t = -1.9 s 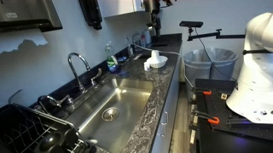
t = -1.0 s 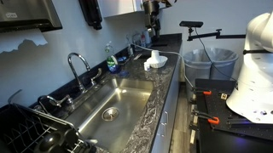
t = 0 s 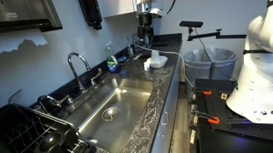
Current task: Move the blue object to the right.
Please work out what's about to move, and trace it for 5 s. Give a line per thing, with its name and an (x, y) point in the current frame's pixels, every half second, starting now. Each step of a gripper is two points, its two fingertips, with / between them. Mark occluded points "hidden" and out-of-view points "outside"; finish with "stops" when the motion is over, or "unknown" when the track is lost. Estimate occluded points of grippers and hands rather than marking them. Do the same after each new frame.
gripper: (150, 45)/(143, 46) (147, 45)/(140, 47) (144, 47)/(136, 49) (141, 52)/(135, 54) (141, 52)/(140, 54) (139, 52)/(138, 54) (134, 58)/(132, 62) (128, 62)/(126, 67) (126, 65)/(124, 70) (125, 68)/(124, 72) (124, 68)/(124, 73)

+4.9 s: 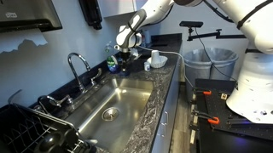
blue plastic lid: (123, 74) (123, 74) (124, 74) (126, 71) (127, 68) (129, 65) (130, 63) (130, 64) (131, 66) (132, 67) (133, 67)
gripper: (124, 68)/(124, 73) (123, 69)/(123, 74) (123, 70)/(123, 75) (123, 71)/(124, 74) (125, 65)/(124, 68) (130, 61)/(126, 65) (131, 59)/(126, 62) (131, 59)/(126, 62) (134, 62)/(128, 64) (136, 65)/(130, 66) (137, 66)/(131, 67)

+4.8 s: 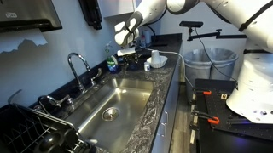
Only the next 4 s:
gripper: (136, 65)/(130, 67) (137, 66)/(131, 67) (137, 67)/(131, 67) (137, 71)/(133, 70) (137, 70)/(135, 69) (137, 70)/(135, 68) (136, 69)/(134, 67) (135, 67)/(132, 64) (134, 63)/(128, 62)

